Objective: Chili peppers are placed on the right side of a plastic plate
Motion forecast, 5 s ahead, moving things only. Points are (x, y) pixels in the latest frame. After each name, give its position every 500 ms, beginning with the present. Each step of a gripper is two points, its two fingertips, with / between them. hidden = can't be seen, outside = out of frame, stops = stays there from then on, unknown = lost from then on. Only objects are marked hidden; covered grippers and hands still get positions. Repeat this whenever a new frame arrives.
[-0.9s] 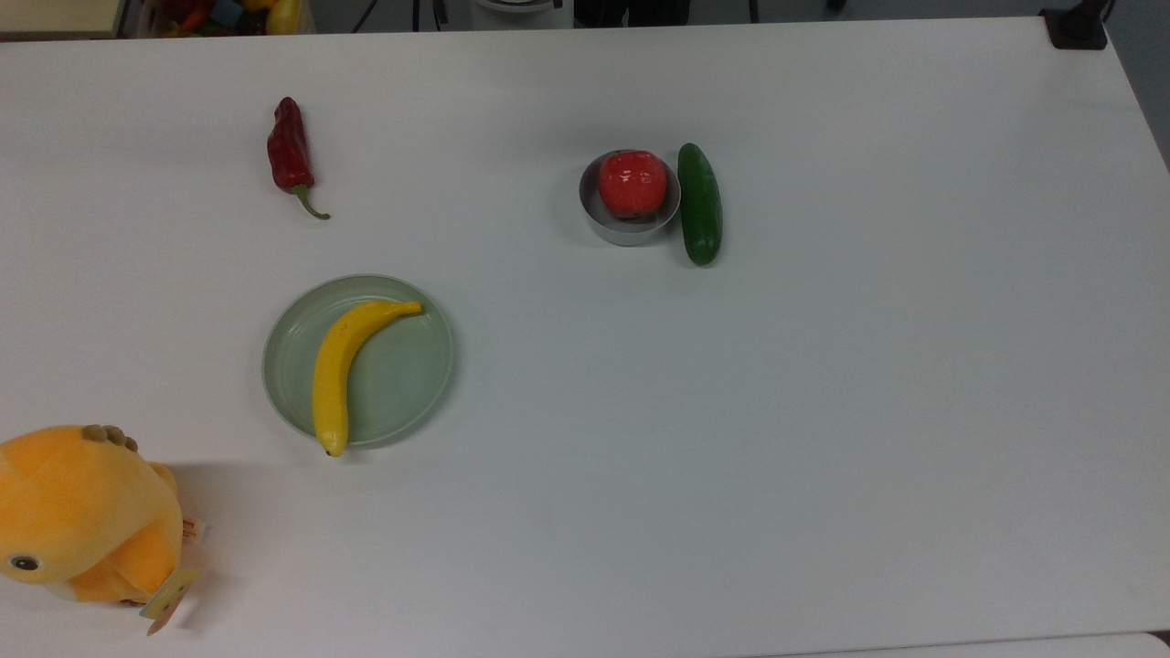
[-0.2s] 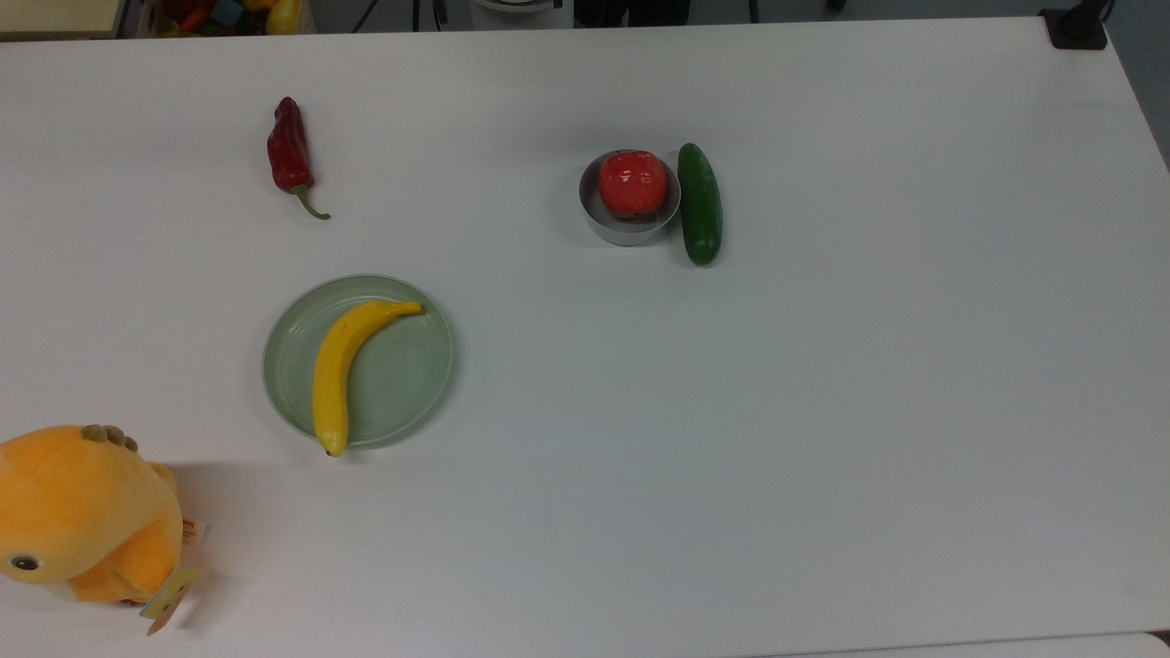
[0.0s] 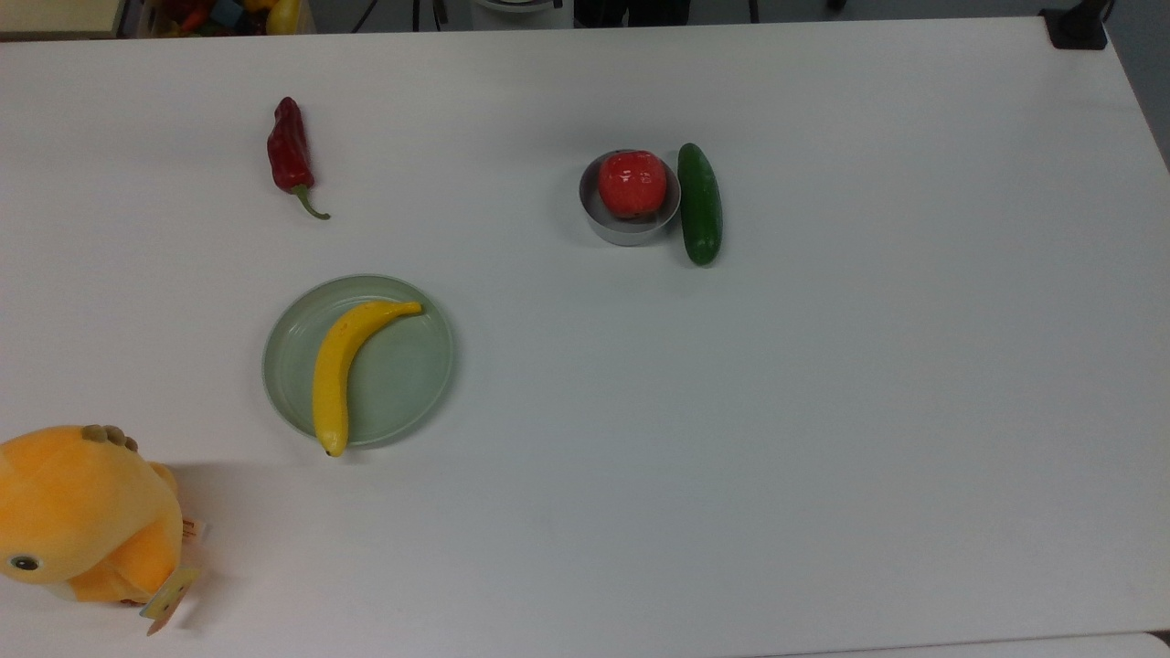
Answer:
red chili pepper: (291, 157) (291, 157) (291, 157) (291, 157) (291, 157) (291, 157) (291, 157) (286, 158) (278, 160) (254, 168) (213, 204)
gripper: (448, 14)/outside (449, 12)/outside outside (382, 1)/outside (295, 50)/(375, 50) (232, 84)/(309, 81) (232, 128)/(307, 129) (249, 138)/(313, 136) (271, 143)/(296, 141) (248, 149)/(274, 148) (220, 183)/(247, 182)

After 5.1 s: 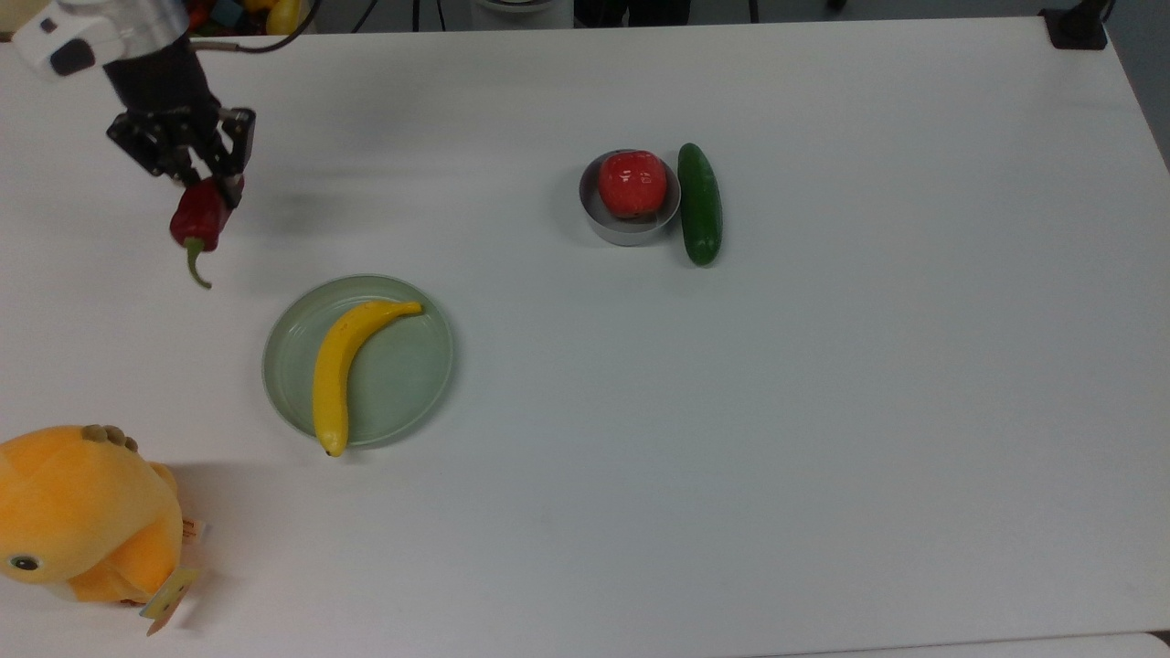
red chili pepper: (201, 216) (187, 301) (205, 362) (225, 384) stops
gripper: (206, 205)/(234, 205) (193, 291)/(220, 290) (209, 346)/(235, 346) (194, 358)/(253, 357) (145, 348)/(230, 348) (76, 218)/(166, 223) (110, 33)/(193, 47) outside outside (458, 10)/(561, 8) (385, 21)/(490, 16)

